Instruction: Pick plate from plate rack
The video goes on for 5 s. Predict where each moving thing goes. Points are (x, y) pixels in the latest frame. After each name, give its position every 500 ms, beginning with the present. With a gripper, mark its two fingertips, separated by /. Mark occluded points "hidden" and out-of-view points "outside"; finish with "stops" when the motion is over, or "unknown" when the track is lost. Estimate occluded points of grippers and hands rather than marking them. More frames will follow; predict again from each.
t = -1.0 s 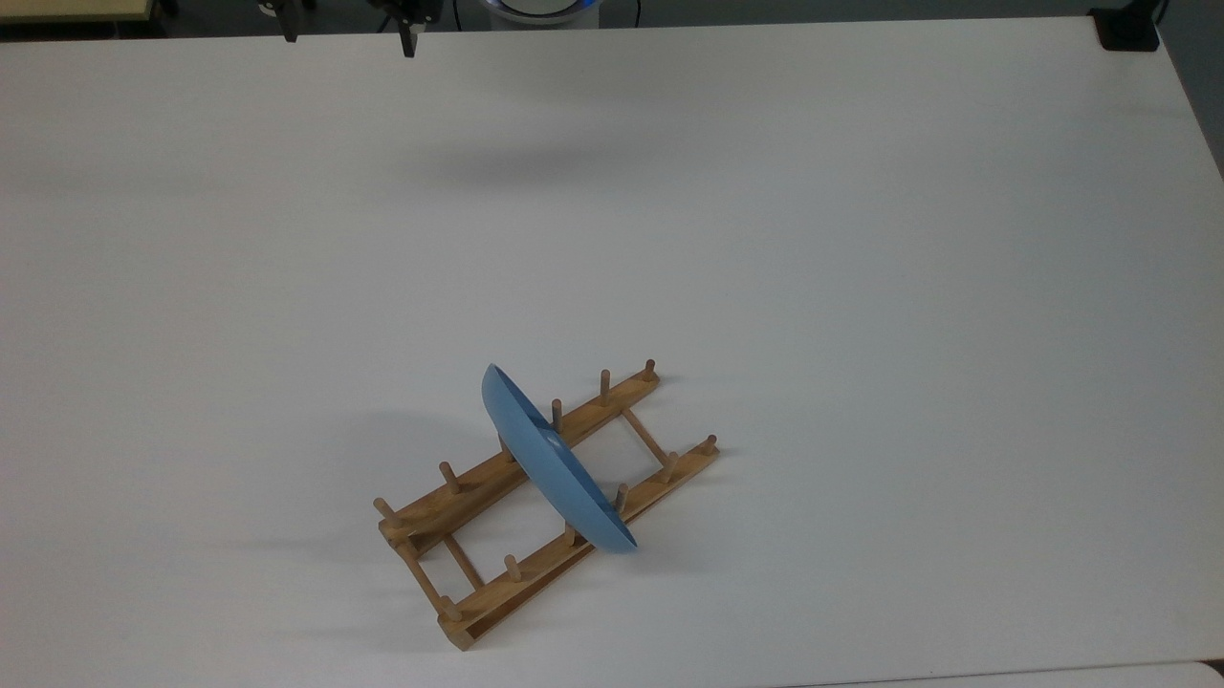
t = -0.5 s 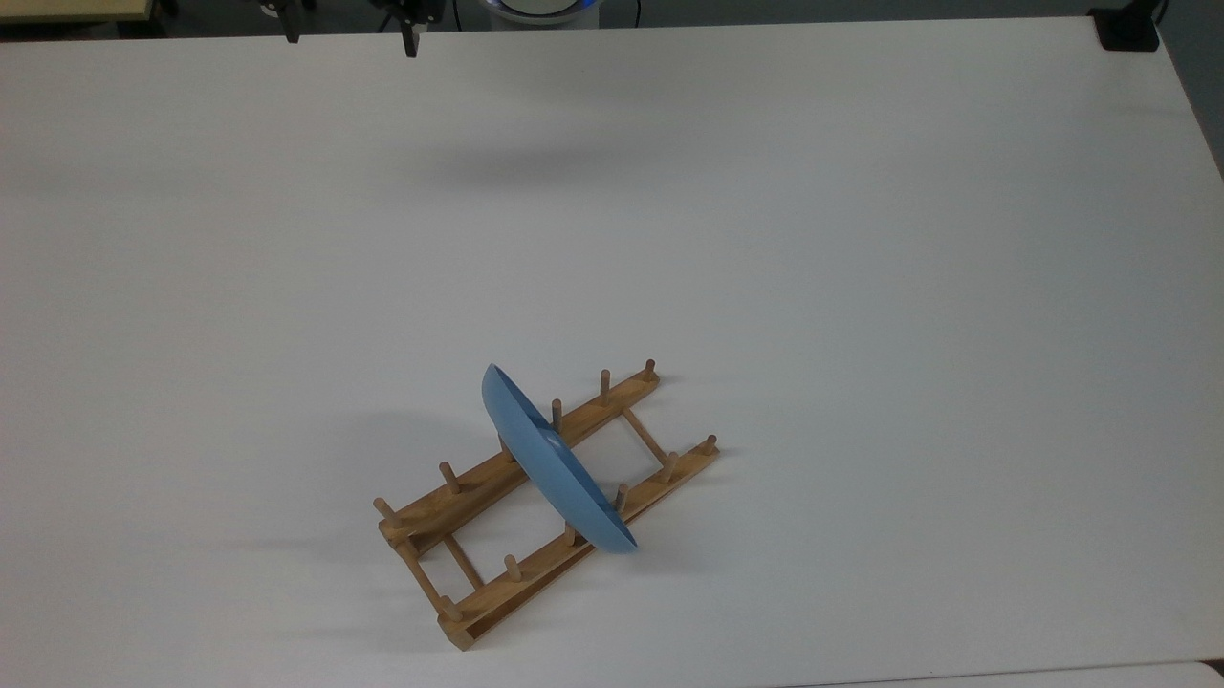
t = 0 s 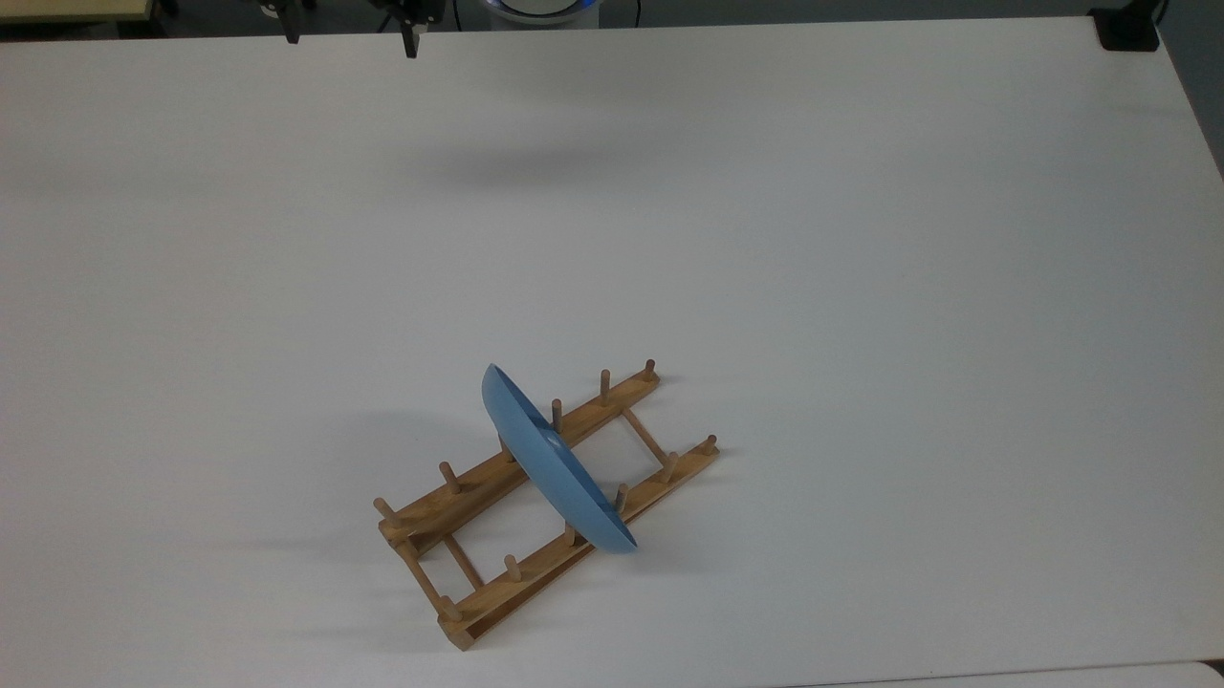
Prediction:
blue plate: (558, 459) (558, 459) (558, 459) (558, 459) (557, 459) (554, 461) (543, 452) (521, 421) (534, 379) (579, 288) (591, 194)
gripper: (301, 37)/(409, 51) (350, 154)/(458, 161) (421, 274)/(527, 292) (447, 355)/(519, 372) (464, 368)/(502, 378) (477, 374)/(484, 376) (451, 370)/(458, 372) (417, 335)/(423, 337) (412, 318)/(418, 320) (473, 259)/(478, 260) (493, 206)/(497, 204)

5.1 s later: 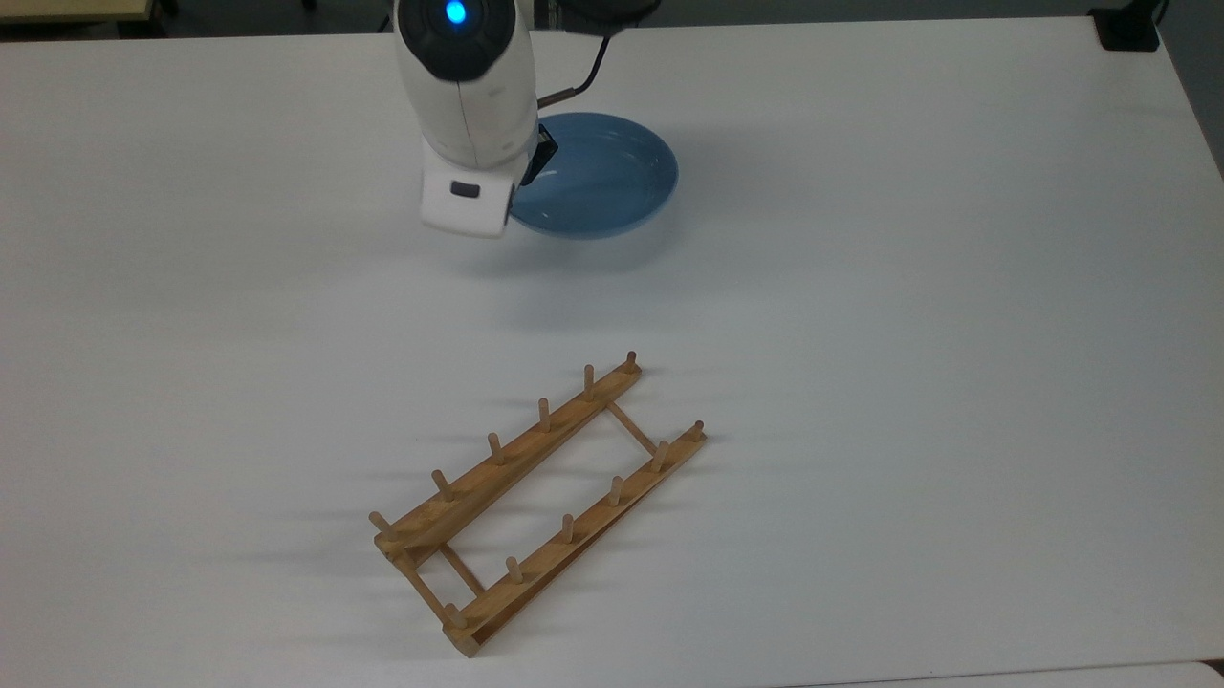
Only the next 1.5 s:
gripper: (499, 202)/(503, 200) (526, 215)/(529, 212) (516, 227)/(540, 210) (469, 233)/(547, 203)

